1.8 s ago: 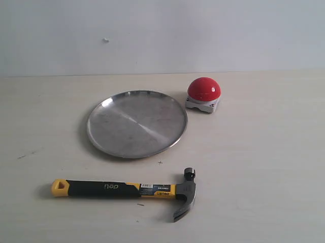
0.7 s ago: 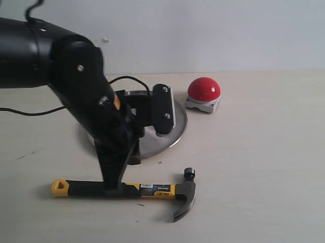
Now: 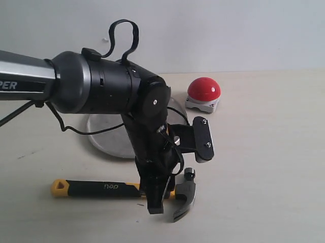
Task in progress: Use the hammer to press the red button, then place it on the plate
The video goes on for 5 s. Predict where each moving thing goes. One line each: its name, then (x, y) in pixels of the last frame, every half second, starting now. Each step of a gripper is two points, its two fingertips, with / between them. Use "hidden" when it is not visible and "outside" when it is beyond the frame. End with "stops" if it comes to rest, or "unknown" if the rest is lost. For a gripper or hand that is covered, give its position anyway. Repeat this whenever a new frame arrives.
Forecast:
black and yellow claw hammer: (128, 191) (128, 191) (128, 191) (128, 191) (128, 192) (127, 193) (126, 194) (126, 187) (167, 168) (152, 162) (143, 144)
robot's left gripper: (164, 175)/(165, 200) (164, 171)/(163, 200) (162, 179)/(160, 207) (165, 176)/(164, 204) (163, 180)/(161, 206) (161, 191)/(161, 206) (160, 192)/(159, 208) (166, 178)/(169, 194) (192, 132)/(203, 137) (162, 113)/(169, 112) (149, 97)/(155, 95)

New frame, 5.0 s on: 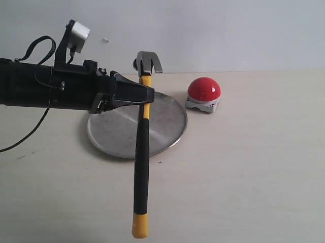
black and yellow claw hammer: (143, 144) (143, 146) (143, 142) (141, 130) (132, 116) (124, 115) (140, 106) (185, 93) (191, 101) (157, 115) (141, 123)
robot's left gripper: (149, 97)/(155, 95) (149, 97)/(156, 94) (148, 96)/(154, 93) (150, 81)/(157, 77) (143, 71)/(153, 69) (147, 74)/(159, 74) (133, 64)/(147, 65) (168, 53)/(176, 42) (160, 67)/(163, 53) (131, 84)/(134, 72) (116, 92)/(118, 80)

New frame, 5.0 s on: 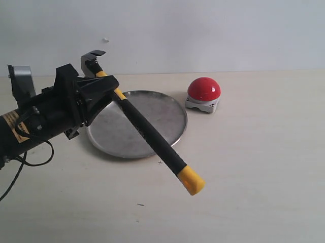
black and yellow claw hammer: (141, 123) (143, 128) (144, 132) (144, 131) (143, 129) (142, 126) (141, 123) (141, 123) (141, 119) stops
robot's left gripper: (116, 92)/(118, 80) (119, 95)/(122, 84) (121, 97)/(123, 86) (121, 97)/(123, 86) (118, 94)/(120, 82) (116, 92)/(118, 80) stops
robot's right gripper: outside outside outside outside (304, 119)/(314, 117) (201, 129)/(224, 116) (145, 153)/(170, 126) (139, 165)/(163, 140) (143, 150)/(153, 139) (139, 152)/(155, 136) (144, 153)/(161, 137)

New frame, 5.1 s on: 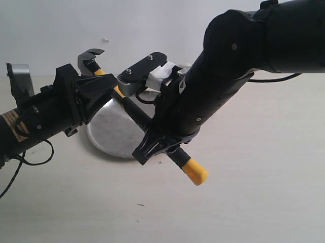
black and yellow claw hammer: (141, 117) (143, 112) (144, 109) (145, 105) (165, 90) (211, 60) (238, 61) (260, 71) (267, 76) (263, 67) (265, 68)
robot's left gripper: (115, 90)/(117, 78) (115, 88)/(117, 76) (115, 91)/(117, 70) (115, 93)/(119, 71) (119, 94)/(122, 71) (110, 85)/(111, 75) outside outside outside outside outside
robot's right gripper: (147, 152)/(161, 139) (150, 147)/(160, 137) (149, 143)/(159, 134) (147, 127)/(158, 118) (150, 122)/(161, 114) (195, 78)/(208, 72) (257, 98)/(272, 94) (254, 91)/(269, 86) (259, 97)/(273, 91) (253, 86)/(267, 80) (253, 86)/(268, 80)

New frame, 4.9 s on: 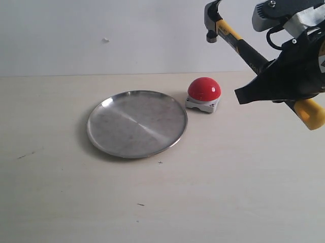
black and yellow claw hammer: (263, 66) (277, 77) (287, 93) (292, 111) (296, 116) (291, 116) (272, 108) (288, 97) (280, 95) (289, 104) (299, 98)
robot's right gripper: (253, 86)/(268, 80) (260, 80)/(276, 76) (278, 115)/(294, 114) (278, 141)/(293, 143) (291, 142)/(308, 142) (290, 140)/(306, 139) (260, 129)/(273, 128) (277, 116)/(292, 117) (279, 105)/(293, 106) (272, 125)/(284, 124) (307, 129)/(321, 129)

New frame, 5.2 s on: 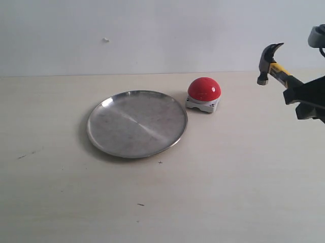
black and yellow claw hammer: (300, 90) (255, 87) (243, 80) (240, 88) (238, 56) (234, 60) (191, 52) (159, 65) (149, 78) (138, 84) (136, 102)
robot's right gripper: (297, 116)/(312, 115) (245, 106)/(258, 105) (235, 98)/(247, 97) (233, 106)/(244, 105) (228, 82)/(239, 81) (230, 54)/(242, 53) (190, 63)/(200, 65) (147, 81)/(159, 83) (162, 103)/(174, 104) (117, 93)/(127, 99) (122, 111)/(131, 116)

